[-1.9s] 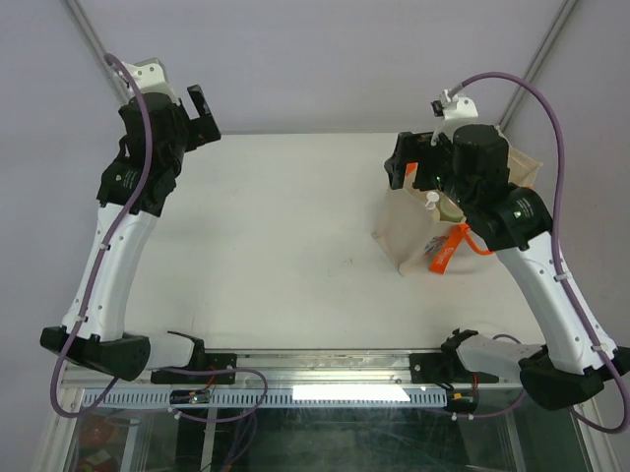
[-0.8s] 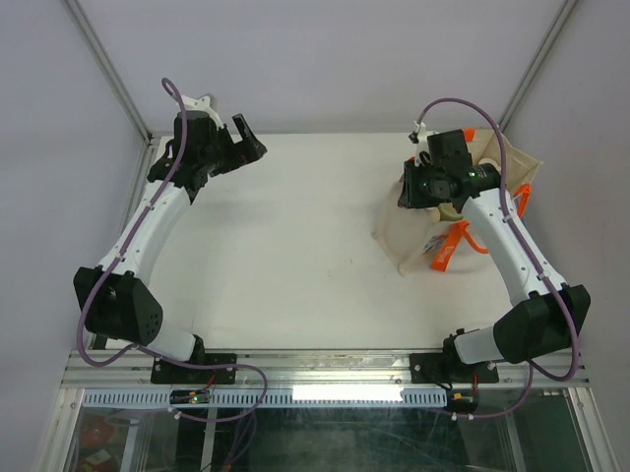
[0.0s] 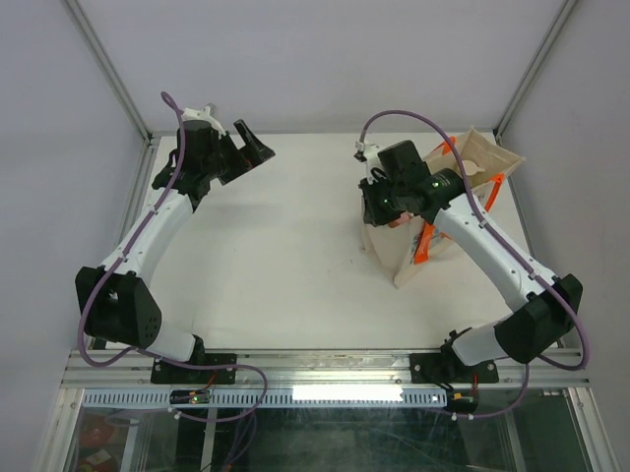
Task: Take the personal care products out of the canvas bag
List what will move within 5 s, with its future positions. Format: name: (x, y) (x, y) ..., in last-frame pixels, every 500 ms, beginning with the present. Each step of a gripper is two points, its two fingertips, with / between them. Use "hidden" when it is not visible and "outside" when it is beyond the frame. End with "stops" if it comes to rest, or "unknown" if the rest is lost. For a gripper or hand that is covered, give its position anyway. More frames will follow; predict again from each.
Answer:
canvas bag with orange handles: (438, 206) (404, 219) (387, 225) stops
cream pump bottle: hidden hidden (367, 247) (367, 247) (367, 247) (367, 247) hidden hidden hidden (366, 236) (364, 226)
yellow-green pump bottle: (458, 187) (426, 196) (412, 201) hidden (411, 201) stops
small pink-capped item: (397, 222) (367, 235) (354, 242) (354, 242) (354, 242) (354, 242) hidden hidden hidden hidden hidden
robot's left gripper: (246, 168)/(272, 152) (244, 162)/(270, 147) (260, 160)/(288, 149) (313, 158)/(342, 156) (359, 171)/(390, 185) (375, 207)/(401, 228) (358, 211)/(386, 230) (356, 230)/(377, 244) (361, 231)/(369, 237) (364, 219)/(373, 225) (363, 213)/(372, 219)
robot's right gripper: (364, 220)/(364, 220) (324, 240)/(324, 240) (314, 246)/(334, 228) (382, 225)/(410, 220) (402, 253)/(430, 252) (402, 256)/(418, 257) (397, 251)/(411, 252) stops

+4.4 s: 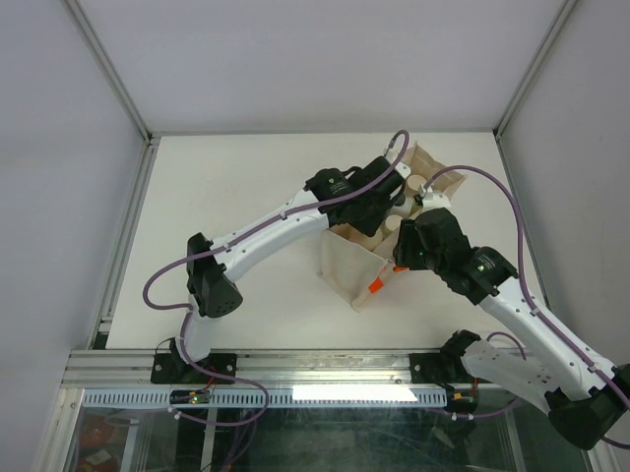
cream pump bottle: (366, 238) (364, 228) (363, 219) (343, 195) (315, 168) (274, 167) (251, 173) (257, 176) stops
robot's left gripper: (363, 222)/(372, 228) (362, 215)/(372, 220) (359, 199)/(370, 203) (335, 158)/(347, 157) (306, 132)/(316, 129) (262, 134)/(273, 131) (241, 163)/(251, 161) (252, 153)/(261, 151) (254, 157)/(265, 155) (246, 142)/(278, 139) (331, 164)/(363, 177)
robot's right gripper: (394, 251)/(408, 251) (393, 250)/(407, 250) (392, 249)/(406, 248) (391, 248)/(404, 247) (389, 247)/(402, 247) (389, 247)/(402, 246) (389, 247)/(403, 246) (390, 246)/(403, 245) (390, 246)/(404, 245) (399, 244)/(427, 246) (405, 258)/(413, 259)

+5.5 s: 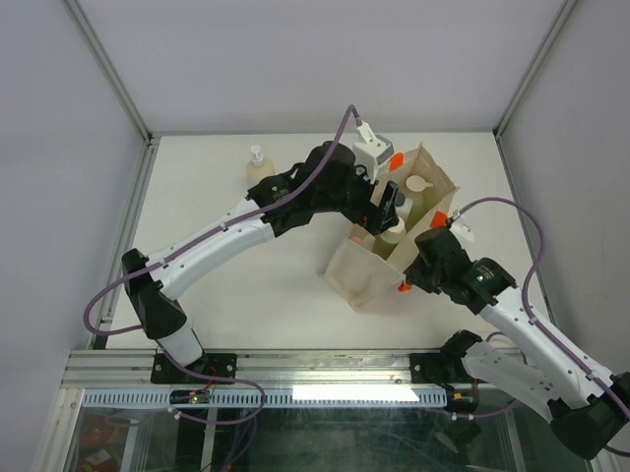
sage green bottle with cream cap: (388, 241) (387, 242) (386, 243) (386, 243) (386, 243) (386, 243) (385, 241) (386, 237) (382, 219) (350, 175) (307, 175)
robot's left gripper: (370, 201)/(397, 221) (376, 224)/(403, 242) (384, 214)/(413, 230) (381, 221)/(407, 234) (383, 223)/(403, 234) (385, 225)/(401, 234) (382, 226)/(397, 235) (384, 217)/(400, 226) (372, 195)/(390, 201) (330, 151)/(349, 150) (275, 128)/(293, 123)
robot's right gripper: (406, 272)/(410, 275) (421, 247)/(440, 256) (425, 254)/(434, 257) stops

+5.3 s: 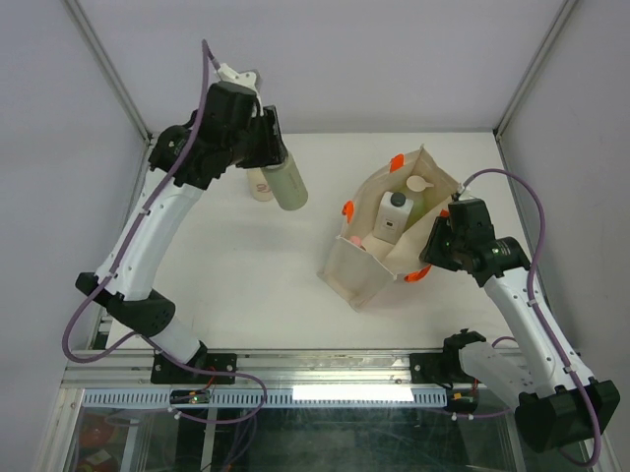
sage green bottle with cream cap: (283, 179) (264, 202) (258, 196) stops
robot's left gripper: (266, 155)/(285, 152) (254, 195)/(270, 194) (244, 175)/(260, 173) (244, 179)/(260, 178) (241, 177)/(266, 175) (256, 169)/(284, 163) (340, 186)/(371, 186) (400, 185)/(431, 195) (378, 196)/(414, 207) (378, 207)/(411, 218) (383, 203)/(408, 212)

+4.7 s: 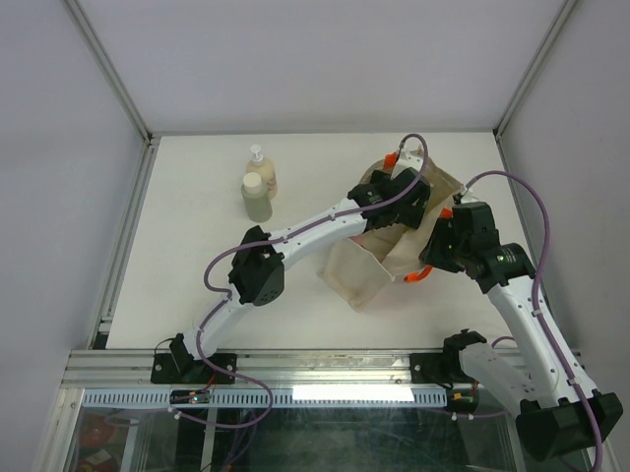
white bottle with dark cap: (393, 217) (393, 217) (391, 215) (380, 177) (338, 146) (298, 141) (267, 219) (243, 219) (248, 216) (252, 212) (253, 211)
robot's left gripper: (379, 205)/(411, 215) (383, 203)/(409, 212) (379, 200)/(406, 209) (361, 156)/(390, 153) (316, 134)/(339, 118) (273, 128)/(294, 110) (249, 209)/(274, 200) (223, 211)/(251, 208) (230, 209)/(257, 207) (236, 204)/(262, 201) (234, 204)/(265, 202)

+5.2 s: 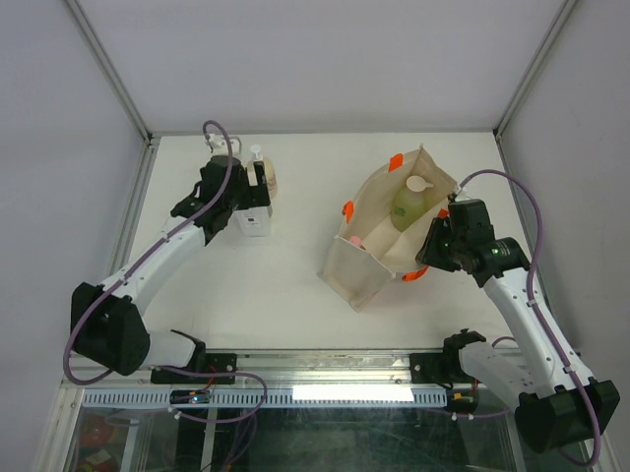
yellow-green pump bottle: (409, 204) (409, 204) (409, 204) (409, 204) (409, 204) (410, 206) (411, 208) (411, 208) (409, 207) (404, 195) (356, 183)
robot's left gripper: (231, 194)/(266, 191) (243, 171)/(279, 168) (334, 168)/(369, 173) (401, 176)/(435, 188) (402, 191)/(429, 201) (404, 189)/(428, 201) (410, 188)/(428, 199) (416, 191)/(430, 200) (411, 195)/(425, 204) (402, 165)/(420, 172) (347, 142)/(368, 147)
robot's right gripper: (418, 257)/(426, 259) (416, 257)/(428, 260) (418, 230)/(441, 236) (434, 234)/(437, 235) (433, 235)/(433, 235) (433, 237)/(433, 237) (431, 239)/(431, 239) stops

